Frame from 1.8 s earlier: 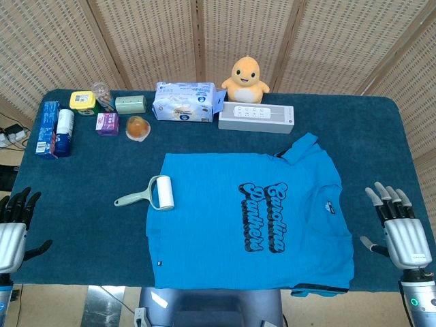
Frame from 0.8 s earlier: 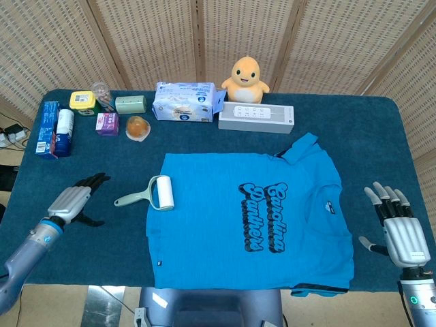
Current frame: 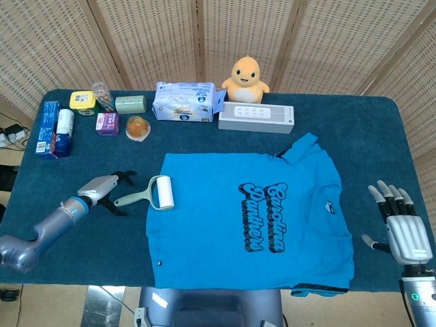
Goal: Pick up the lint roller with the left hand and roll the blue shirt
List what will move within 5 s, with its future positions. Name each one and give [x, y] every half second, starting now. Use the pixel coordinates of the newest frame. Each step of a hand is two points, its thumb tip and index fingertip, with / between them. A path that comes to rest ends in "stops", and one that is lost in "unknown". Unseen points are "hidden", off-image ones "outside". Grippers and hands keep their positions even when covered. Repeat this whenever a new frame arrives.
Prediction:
pale green lint roller: [149, 194] [150, 195] [155, 198] [161, 202] [164, 199] [164, 195] [160, 194] [164, 192] [166, 188] [163, 183] [164, 183]
left robot hand: [127, 214]/[137, 173] [135, 217]/[145, 179] [142, 219]/[152, 185] [147, 218]/[159, 191] [149, 213]/[161, 192] [149, 209]/[161, 191] [147, 207]/[156, 188] [149, 205]/[160, 186] [151, 200]/[161, 182] [152, 198]/[157, 178] [151, 197]/[158, 179]

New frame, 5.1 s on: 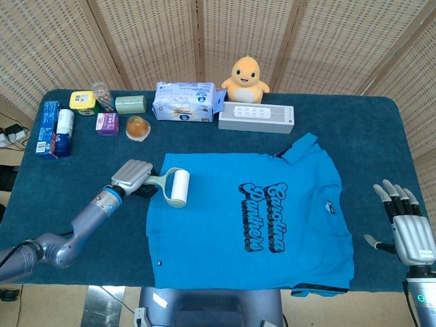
pale green lint roller: [164, 183] [172, 184] [201, 181] [224, 179] [225, 180] [221, 183] [208, 182] [190, 179] [174, 178] [172, 184] [176, 186]
left robot hand: [151, 196]/[159, 179] [157, 195]/[165, 180] [187, 190]/[195, 178] [210, 188]/[218, 175] [212, 190]/[220, 177] [208, 192]/[217, 181] [195, 191]/[203, 180] [176, 188]/[185, 176] [161, 188]/[169, 175] [159, 192]/[168, 180] [165, 193]/[174, 182]
right robot hand: [364, 236]/[374, 185] [366, 235]/[377, 184] [369, 233]/[381, 183] [374, 231]/[387, 180] [376, 230]/[390, 179] [378, 229]/[393, 179] [378, 229]/[393, 178] [377, 229]/[392, 179] [376, 230]/[391, 179] [376, 229]/[391, 179] [379, 228]/[394, 178]

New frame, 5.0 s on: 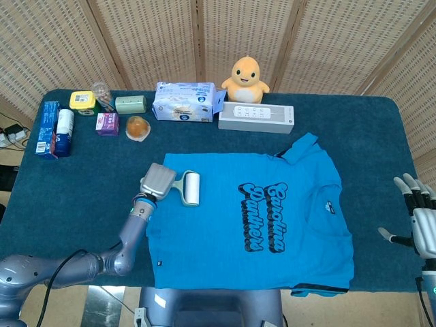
pale green lint roller: [176, 186] [185, 186] [193, 186] [200, 186] [206, 186] [213, 187] [220, 187] [228, 188] [237, 189] stops
left robot hand: [165, 193]/[174, 182] [175, 193]/[184, 182] [185, 193]/[193, 182] [191, 194]/[200, 183] [197, 194]/[206, 183] [204, 195]/[213, 183] [211, 195]/[219, 183] [220, 196]/[228, 185] [230, 197]/[238, 186] stops

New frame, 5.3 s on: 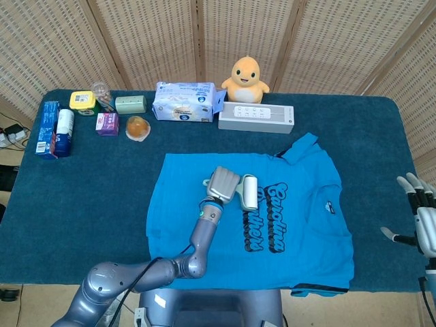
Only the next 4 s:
pale green lint roller: [236, 189] [223, 187] [211, 187] [196, 186] [181, 185] [170, 183] [167, 181] [177, 186] [175, 195]
left robot hand: [228, 197]/[236, 186] [215, 195]/[224, 184] [203, 194]/[212, 183] [187, 193]/[196, 182] [171, 192]/[181, 181] [162, 190]/[171, 178] [156, 188]/[165, 177] [163, 195]/[172, 180] [164, 207]/[178, 174]
right robot hand: [381, 228]/[397, 177] [380, 228]/[396, 178] [379, 229]/[394, 178] [377, 230]/[392, 179] [376, 230]/[390, 180] stops

